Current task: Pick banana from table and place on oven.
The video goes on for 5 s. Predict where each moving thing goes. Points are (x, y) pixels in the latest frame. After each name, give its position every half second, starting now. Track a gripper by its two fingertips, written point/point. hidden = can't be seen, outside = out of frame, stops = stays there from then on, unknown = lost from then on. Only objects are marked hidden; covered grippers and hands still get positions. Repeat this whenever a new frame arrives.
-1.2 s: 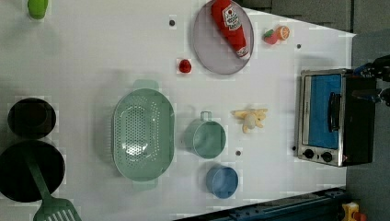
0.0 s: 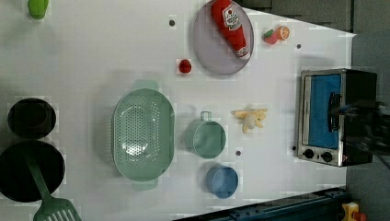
peeled toy banana: (250, 118) (250, 118) (250, 118) (250, 119) (255, 115) (297, 112) (340, 111) (358, 115) (375, 119) (375, 123) (368, 127)
black robot gripper: (330, 110)/(344, 140) (278, 110)/(293, 133) (261, 107)/(274, 128) (250, 109)/(260, 125) (254, 108)/(262, 119) (300, 103)/(307, 117) (343, 101)/(351, 119) (359, 106)/(367, 123) (375, 110)/(383, 128) (375, 115)/(383, 131) (367, 113)/(378, 129)

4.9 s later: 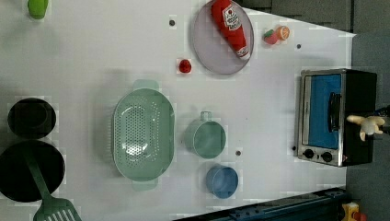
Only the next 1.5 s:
black robot gripper: (367, 114)/(377, 129) (368, 110)/(379, 131) outside (358, 96)/(372, 125)

